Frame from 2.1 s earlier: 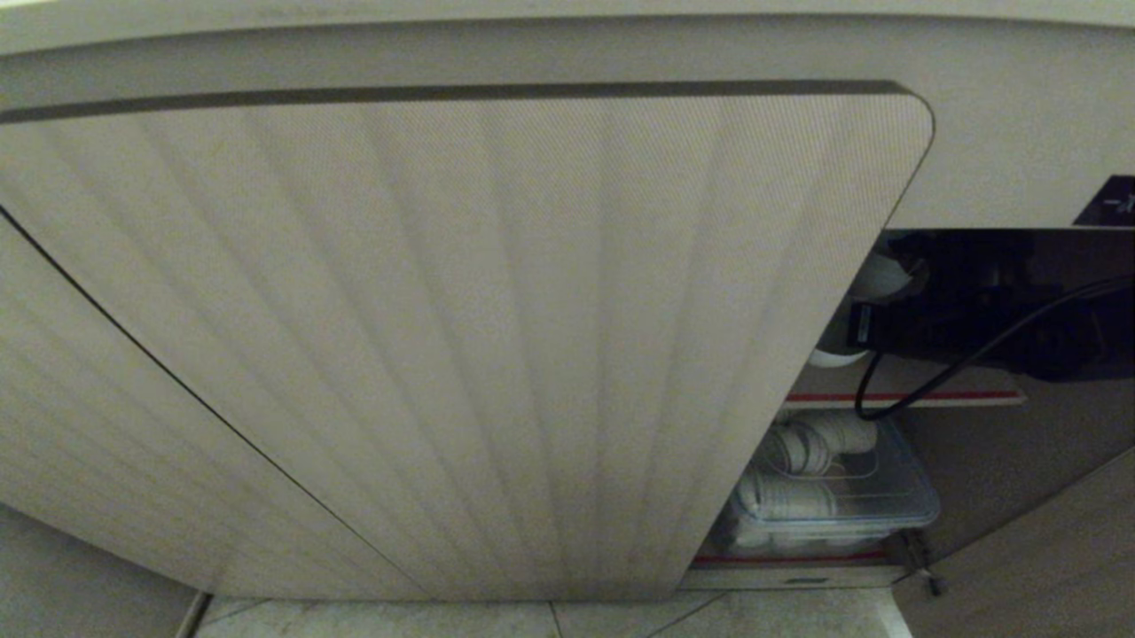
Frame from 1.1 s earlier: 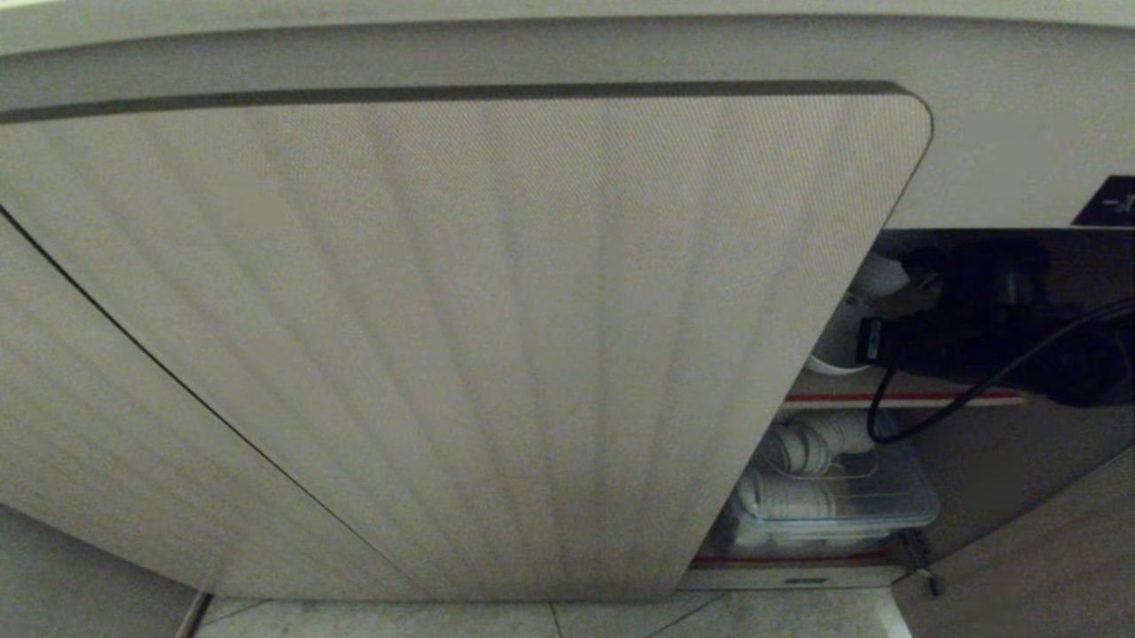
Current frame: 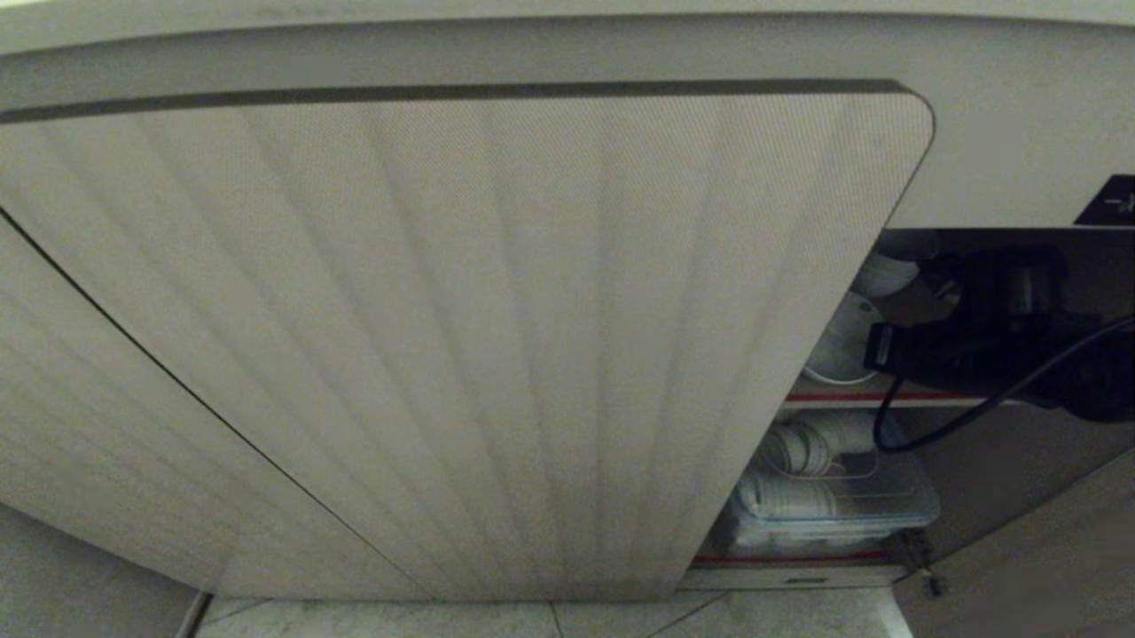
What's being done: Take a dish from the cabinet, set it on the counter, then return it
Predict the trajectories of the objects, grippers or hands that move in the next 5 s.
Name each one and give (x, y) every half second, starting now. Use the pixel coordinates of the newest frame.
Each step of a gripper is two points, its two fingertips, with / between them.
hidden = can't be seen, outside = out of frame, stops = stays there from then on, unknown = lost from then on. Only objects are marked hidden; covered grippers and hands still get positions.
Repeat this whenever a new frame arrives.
small white bowl: (842, 339) (846, 344) (851, 349) (859, 352) (865, 353) (872, 359) (879, 370) (886, 385) (896, 406) (904, 441) (915, 494)
robot's right gripper: (845, 349)/(853, 351) (851, 353)/(858, 355) (856, 357)/(863, 360) (868, 363)/(874, 366) (874, 363)/(880, 367) (882, 375)/(889, 379) (888, 387)/(895, 392) (893, 402)/(900, 407) (901, 421)/(908, 426) (907, 450)/(915, 454) (914, 486)/(922, 489)

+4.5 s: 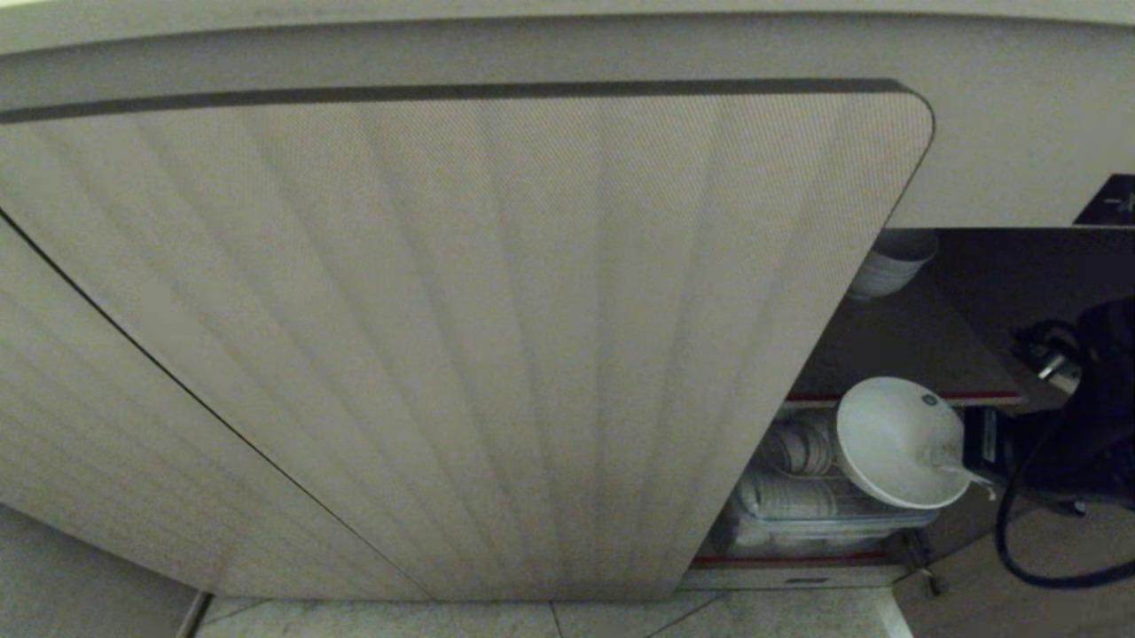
small white bowl: (904, 443) (915, 498) (926, 553) (941, 626) (959, 636) hidden hidden hidden hidden hidden hidden
robot's right gripper: (907, 452)/(915, 456) (915, 489)/(923, 492) (922, 543)/(929, 545) (934, 617)/(941, 617) outside outside outside outside outside outside outside

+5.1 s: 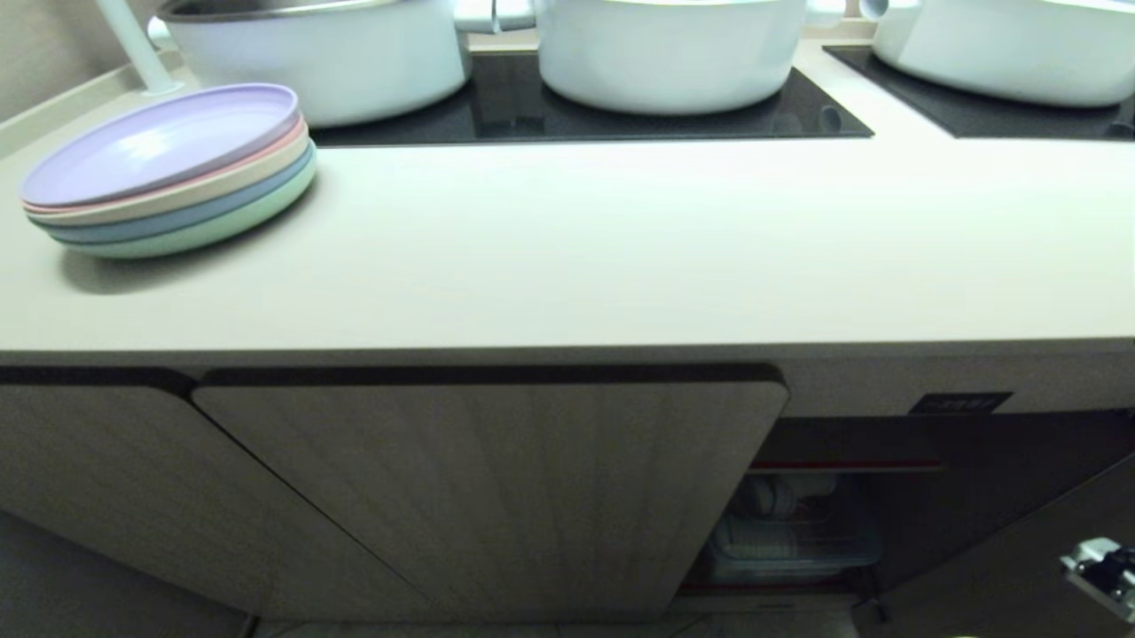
small white bowl: hidden hidden hidden hidden hidden hidden hidden hidden (952, 636) (935, 602) (918, 567)
robot's right gripper: outside outside outside outside outside outside outside outside outside (945, 615)/(953, 613) (917, 565)/(925, 564)

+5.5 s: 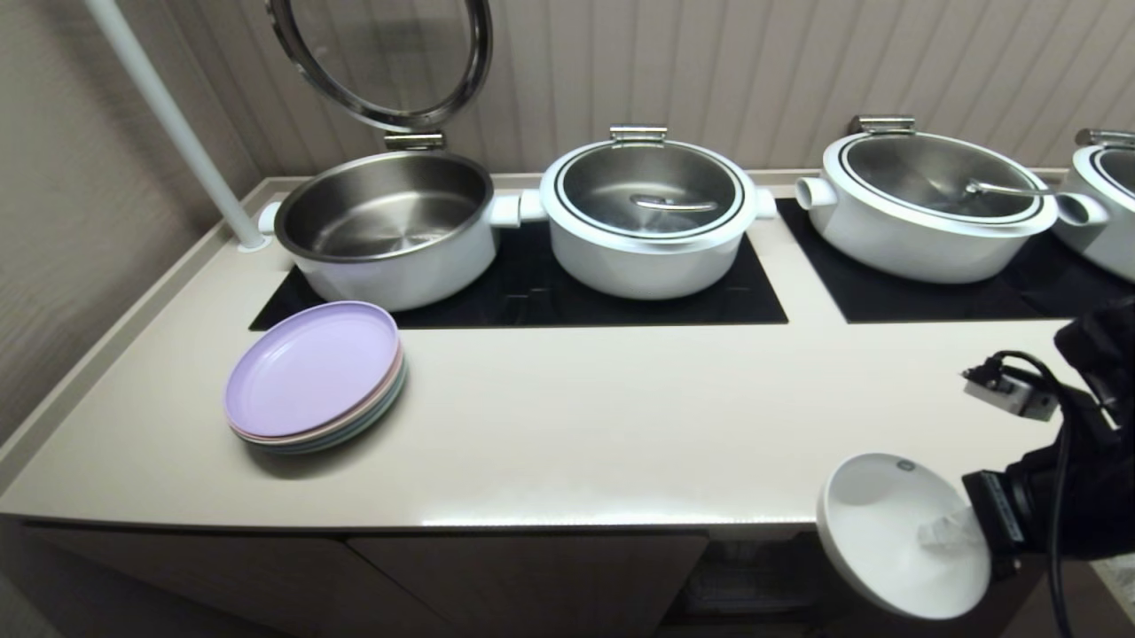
small white bowl: (903, 535) (892, 487) (881, 439) (863, 425) (846, 414) (836, 405) (832, 409) stops
robot's right gripper: (907, 526)/(916, 526) (913, 494)/(922, 495) (897, 452)/(907, 455) (877, 447)/(887, 452) (859, 430)/(868, 436) (849, 429)/(857, 434) (846, 433)/(854, 439) stops

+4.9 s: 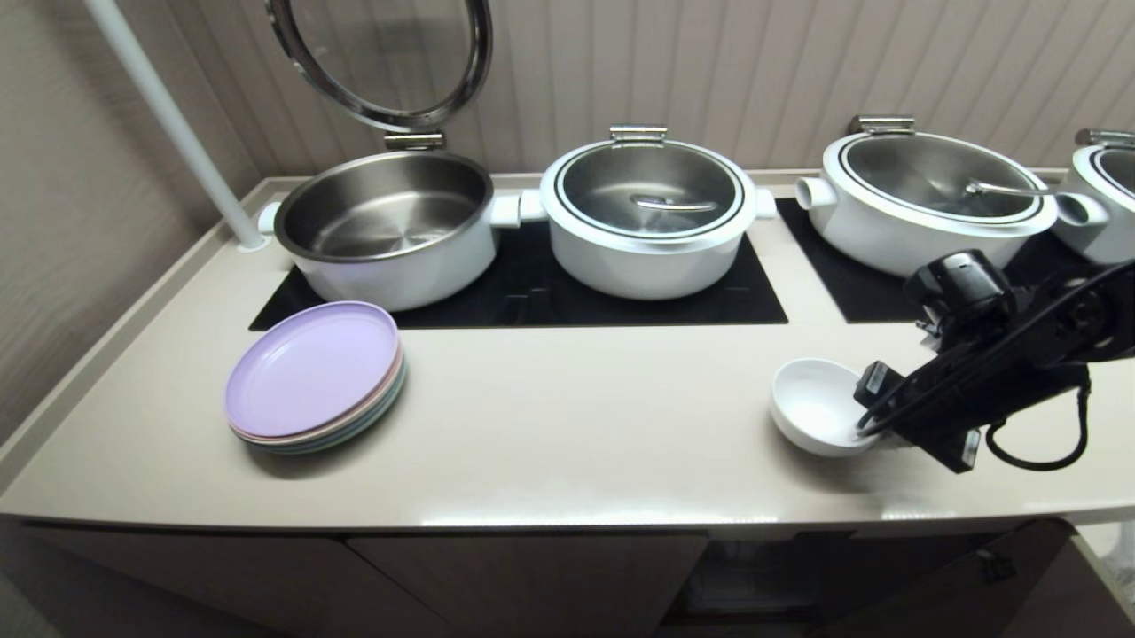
robot's right gripper: (840, 433)/(848, 438) (840, 433)/(848, 439) (820, 416)/(866, 450) (809, 405)/(873, 452) (809, 392)/(880, 439) (817, 384)/(893, 419) (819, 349)/(893, 377) (836, 354)/(912, 383) (885, 375)/(921, 387) (952, 388)/(955, 388) (1046, 489)/(1050, 489)

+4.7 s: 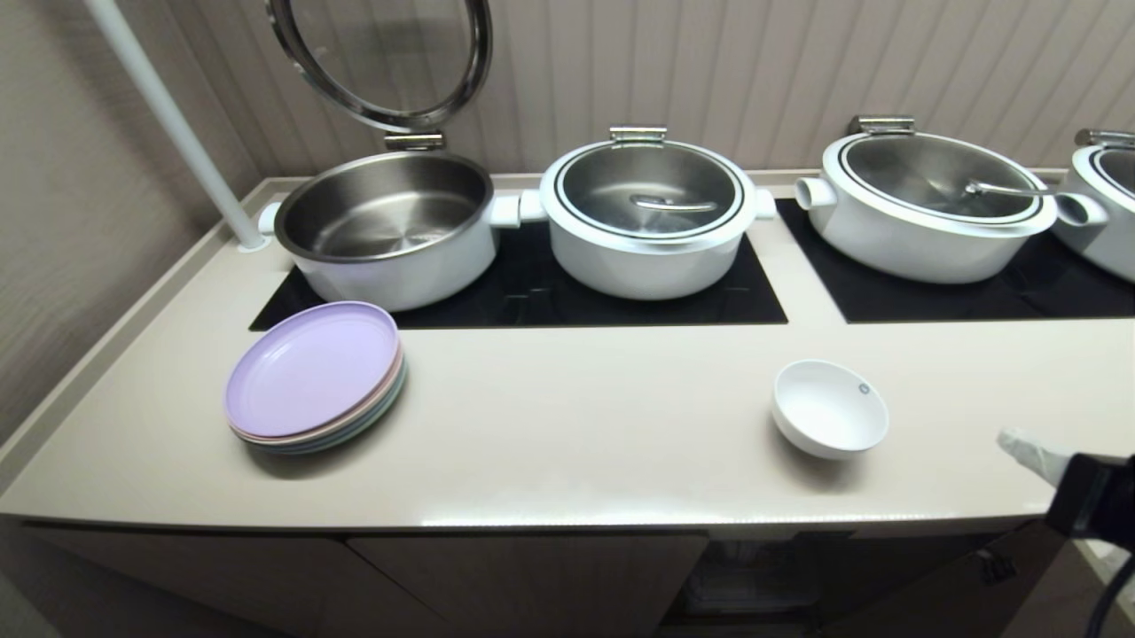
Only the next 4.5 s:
robot's right gripper: (987, 429)/(991, 429) (1103, 536)/(1107, 536) outside outside outside outside outside outside outside outside

